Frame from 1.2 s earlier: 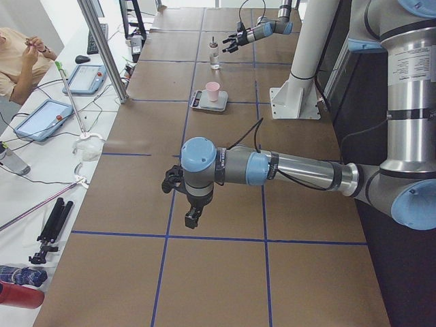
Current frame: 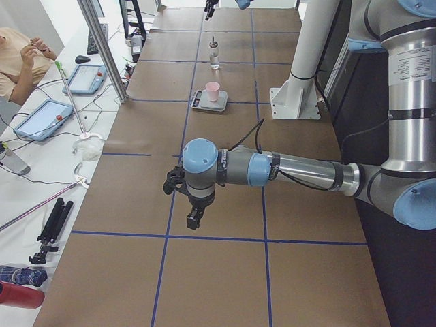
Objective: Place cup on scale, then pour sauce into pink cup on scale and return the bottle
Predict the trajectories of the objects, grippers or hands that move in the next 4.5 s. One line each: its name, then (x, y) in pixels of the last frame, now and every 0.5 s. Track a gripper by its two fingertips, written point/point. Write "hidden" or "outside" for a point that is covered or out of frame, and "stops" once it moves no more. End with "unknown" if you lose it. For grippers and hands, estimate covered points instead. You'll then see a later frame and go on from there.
left gripper: (190, 228)/(195, 229) (192, 230)/(197, 231) (194, 233)/(198, 234) (194, 236)/(199, 237) (195, 240)/(200, 241) (198, 243)/(202, 244) (201, 246)/(206, 247) (204, 247)/(208, 249) stops

